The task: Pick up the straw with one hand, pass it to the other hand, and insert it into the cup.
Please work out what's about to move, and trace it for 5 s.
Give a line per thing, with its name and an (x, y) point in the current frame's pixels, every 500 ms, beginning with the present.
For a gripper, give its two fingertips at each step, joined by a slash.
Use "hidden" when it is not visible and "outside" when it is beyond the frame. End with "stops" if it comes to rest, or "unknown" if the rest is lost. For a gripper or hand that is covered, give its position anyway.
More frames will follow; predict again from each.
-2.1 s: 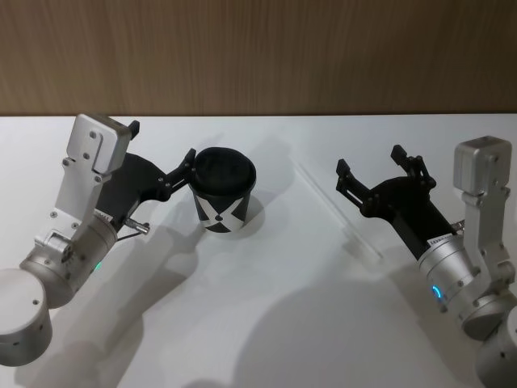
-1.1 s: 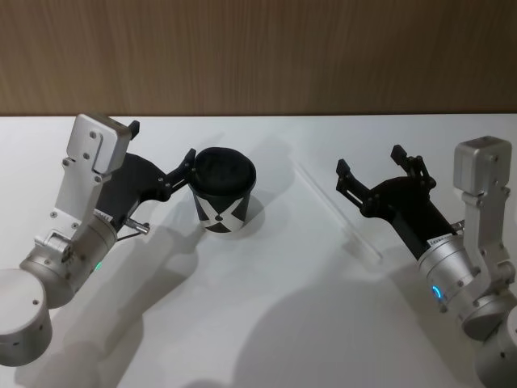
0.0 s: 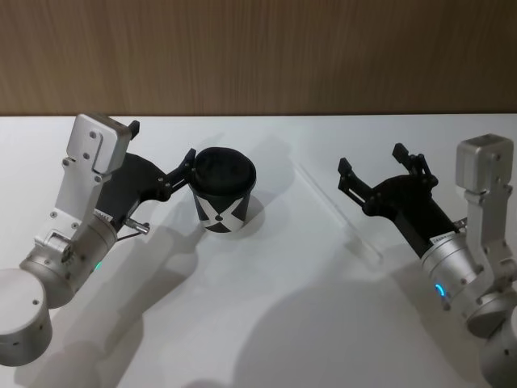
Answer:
white straw: (338, 211) (338, 211) (338, 211) (338, 211) (338, 211) (338, 211) (338, 211) (338, 211) (338, 211) (338, 211) (338, 200)
robot's right gripper: (344, 163)/(398, 147) (364, 163)/(414, 142) (370, 184)/(415, 160) (357, 204)/(399, 181) (348, 208)/(389, 185) (341, 220)/(382, 196) (332, 229)/(372, 203) (328, 230)/(368, 204) (328, 232)/(367, 208) (338, 227)/(359, 215) (350, 227)/(354, 224)

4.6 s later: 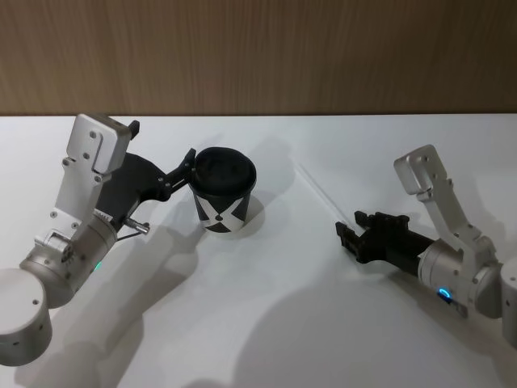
white straw: (338, 211) (338, 198) (338, 184) (339, 161) (340, 101) (326, 59) (308, 52) (290, 55) (278, 58) stops
robot's left gripper: (137, 124)/(191, 152) (137, 124)/(191, 152) (137, 124)/(191, 152) (137, 124)/(191, 152) (137, 124)/(191, 152) (137, 124)/(191, 152) (137, 124)/(191, 152) (137, 124)/(191, 152) (133, 111)/(188, 137) (147, 90)/(200, 117) (174, 72)/(221, 102)
robot's right gripper: (341, 227)/(357, 217) (351, 227)/(353, 226) (350, 223)/(352, 222) (356, 182)/(357, 181) (358, 122)/(360, 121) (343, 82)/(344, 81) (328, 82)/(329, 80) (308, 87)/(309, 86) (301, 89)/(302, 88) stops

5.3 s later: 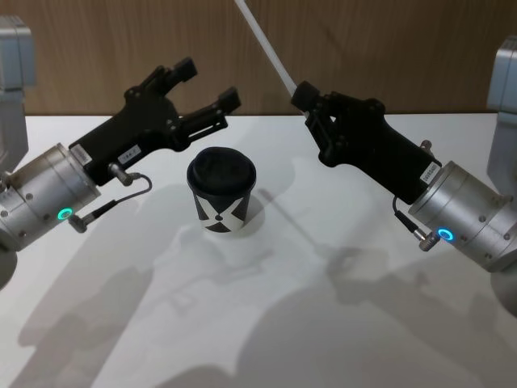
robot's left gripper: (194, 62)/(236, 92) (211, 37)/(245, 64) (219, 21)/(247, 37) (237, 24)/(262, 32) (243, 24)/(269, 26) (249, 20)/(273, 21) (250, 16)/(274, 18) (258, 11)/(280, 13) (258, 4)/(269, 5) (255, 4)/(257, 4) (248, 5)/(249, 5)

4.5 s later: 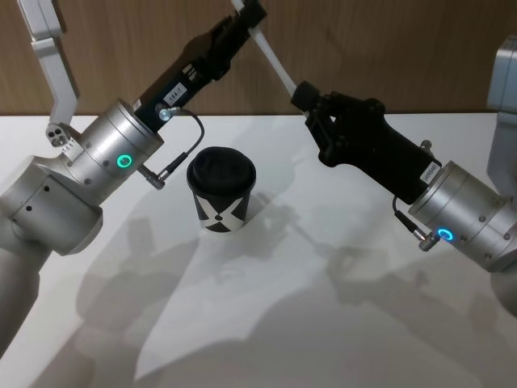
white straw: (274, 59) (267, 59) (259, 58) (240, 60) (222, 65) (212, 70) (211, 76) (212, 80) (213, 84) (217, 91) (226, 105)
robot's left gripper: (255, 4)/(257, 4) (248, 5)/(249, 5) (244, 7)/(245, 7) (235, 18)/(237, 18) (220, 26)/(222, 27) (211, 35)/(213, 36) (213, 42)/(214, 43) (213, 48)/(215, 49) (214, 52)/(215, 53) (218, 57)/(220, 58) (227, 68)/(229, 69)
robot's right gripper: (298, 90)/(299, 89) (295, 90)/(300, 87) (282, 94)/(305, 77) (273, 103)/(315, 72) stops

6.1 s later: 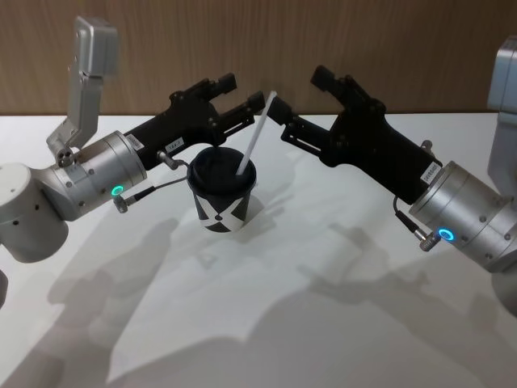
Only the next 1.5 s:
robot's left gripper: (235, 79)/(260, 96) (219, 78)/(259, 104) (211, 89)/(252, 116) (208, 98)/(249, 125)
robot's right gripper: (273, 103)/(317, 71) (280, 112)/(325, 81) (290, 139)/(334, 108) (293, 150)/(337, 118)

